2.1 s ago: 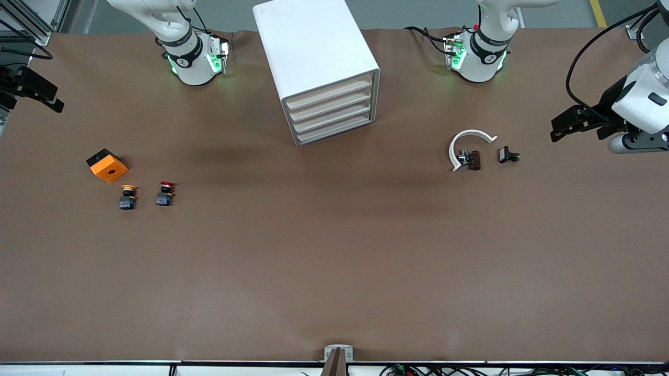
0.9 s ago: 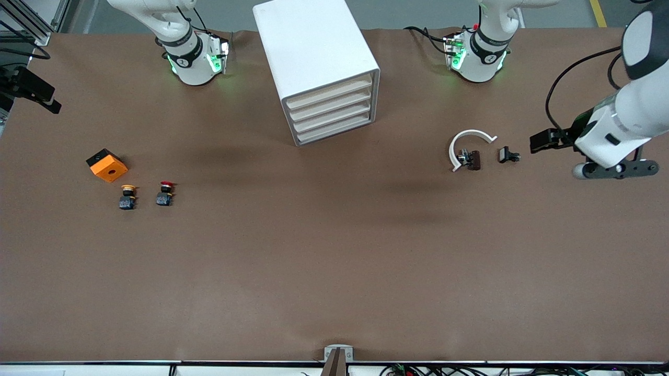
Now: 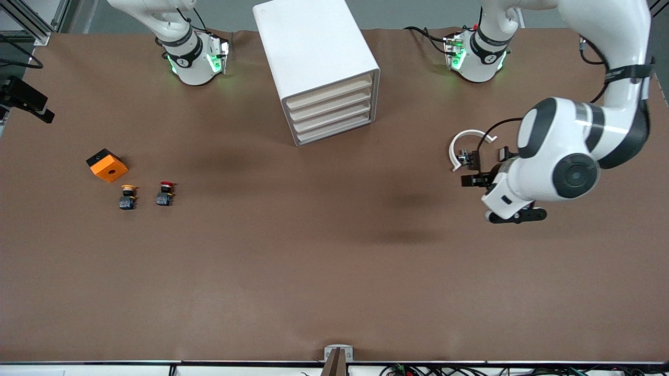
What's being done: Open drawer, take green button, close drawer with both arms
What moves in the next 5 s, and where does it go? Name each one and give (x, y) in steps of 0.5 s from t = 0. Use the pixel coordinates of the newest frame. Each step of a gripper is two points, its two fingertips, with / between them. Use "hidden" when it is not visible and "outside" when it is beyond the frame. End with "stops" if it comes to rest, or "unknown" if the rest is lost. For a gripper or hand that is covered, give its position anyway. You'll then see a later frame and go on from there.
robot's left gripper: (468, 180)/(501, 178) (438, 185)/(469, 177) (418, 187)/(444, 172) (397, 186)/(417, 166) (388, 182)/(402, 158) (392, 162)/(401, 139) (382, 145)/(389, 124) (386, 145)/(387, 128) (377, 134)/(377, 122) (371, 126)/(370, 115) (367, 122)/(366, 111)
robot's right gripper: (5, 116)/(51, 119) (19, 130)/(63, 133) (32, 143)/(74, 146) (40, 149)/(80, 152) (50, 163)/(89, 166) (49, 162)/(88, 167) (95, 153)/(130, 168) (123, 147)/(155, 167) (116, 151)/(148, 172) stops

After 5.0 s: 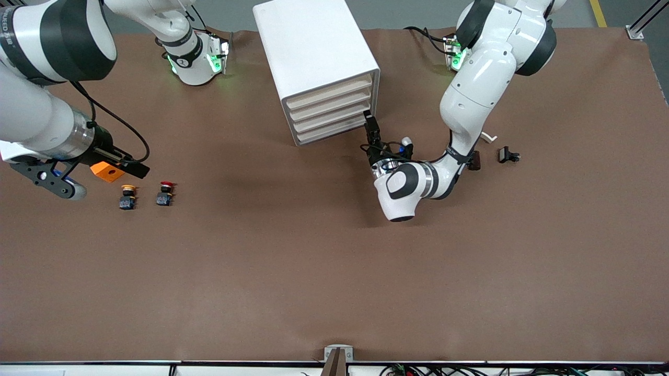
white bottom drawer: (322, 98) (322, 98) (322, 98) (322, 98) (322, 98) (324, 101) (328, 112) (333, 122) (336, 129) stops
green push button: hidden hidden hidden hidden hidden (348, 108) (351, 114) (356, 123) (360, 130) stops
robot's left gripper: (366, 121)/(366, 110) (363, 117)/(362, 106) (362, 112)/(362, 104) (362, 107)/(361, 104) (361, 107)/(361, 104) (365, 114)/(364, 112) (372, 127)/(372, 125) (377, 137)/(377, 134) (381, 145)/(381, 142) (382, 147)/(383, 145) (385, 155)/(386, 143)
robot's right gripper: (112, 152)/(145, 171) (109, 152)/(142, 172) (109, 152)/(142, 171) (110, 152)/(142, 171) (110, 152)/(143, 171) (111, 152)/(145, 171) (112, 151)/(145, 170) (112, 150)/(146, 169) (115, 150)/(148, 169) (127, 154)/(158, 175) (182, 135)/(205, 163)

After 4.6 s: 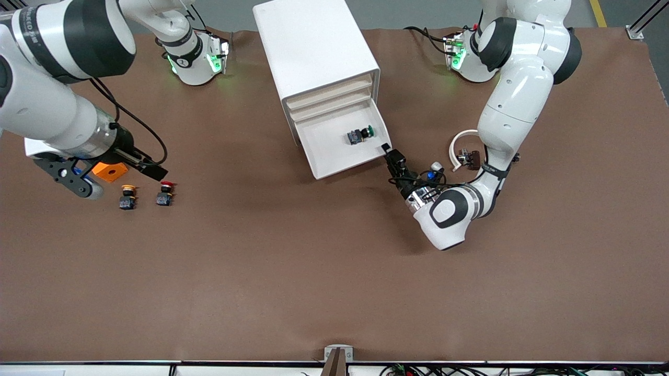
green push button: (361, 135) (361, 135) (361, 135) (361, 135) (361, 135) (361, 135) (361, 135) (361, 135) (355, 140) (343, 152) (331, 164)
robot's left gripper: (383, 149)/(383, 144) (386, 157)/(386, 143) (387, 158)/(388, 144) (397, 162)/(401, 145) (411, 167)/(424, 147) (430, 178)/(452, 160) (435, 195)/(461, 181) (488, 188)/(517, 179) (479, 188)/(509, 181) (434, 196)/(463, 189) (391, 188)/(420, 181)
robot's right gripper: (133, 152)/(163, 174) (201, 130)/(222, 159) (292, 140)/(304, 170) (323, 127)/(337, 155) (344, 116)/(359, 141) (347, 123)/(361, 147) (349, 121)/(362, 144) (350, 123)/(363, 144) (354, 132)/(360, 141) (351, 142)/(357, 152) (325, 161)/(336, 169)

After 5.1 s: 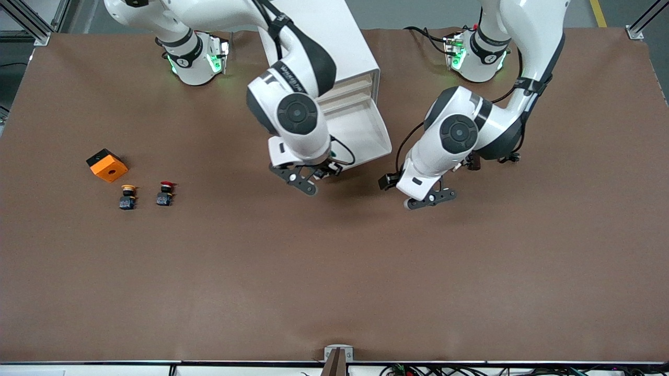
white bottom drawer: (338, 133) (338, 133) (338, 133) (338, 133) (336, 130) (332, 120) (326, 108) (322, 98) stops
green push button: (328, 167) (280, 175) (232, 182) (204, 188) (197, 192) (203, 193) stops
robot's left gripper: (385, 187)/(414, 180) (372, 186)/(400, 178) (363, 181)/(389, 173) (357, 181)/(382, 171) (347, 172)/(372, 162) (337, 161)/(361, 150) (329, 152)/(352, 140) (322, 141)/(344, 127) (319, 135)/(340, 120) (318, 135)/(339, 119) (327, 156)/(349, 139)
robot's right gripper: (313, 165)/(325, 172) (255, 183)/(268, 185) (213, 185)/(226, 187) (191, 191)/(203, 193) (190, 196)/(201, 198) (195, 196)/(207, 198) (197, 195)/(208, 197) (191, 196)/(209, 200) (170, 197)/(198, 204) (141, 191)/(173, 200) (91, 186)/(128, 193)

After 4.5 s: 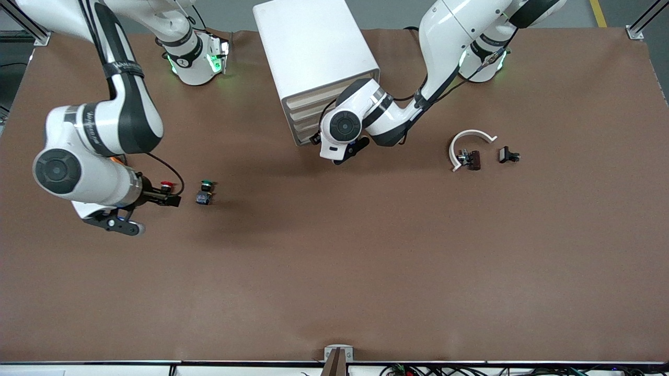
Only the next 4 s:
robot's left gripper: (318, 135)/(339, 119) (327, 154)/(348, 138) (359, 195)/(379, 175) (401, 200)/(427, 184) (459, 186)/(491, 179) (490, 160)/(524, 159) (526, 136)/(563, 134) (549, 108)/(590, 106) (556, 95)/(599, 93)
robot's right gripper: (142, 192)/(174, 201) (93, 187)/(130, 193) (63, 180)/(101, 187) (66, 165)/(106, 171) (62, 157)/(103, 161) (48, 129)/(91, 133) (40, 119)/(83, 122) (29, 115)/(74, 118) (22, 123)/(65, 128)

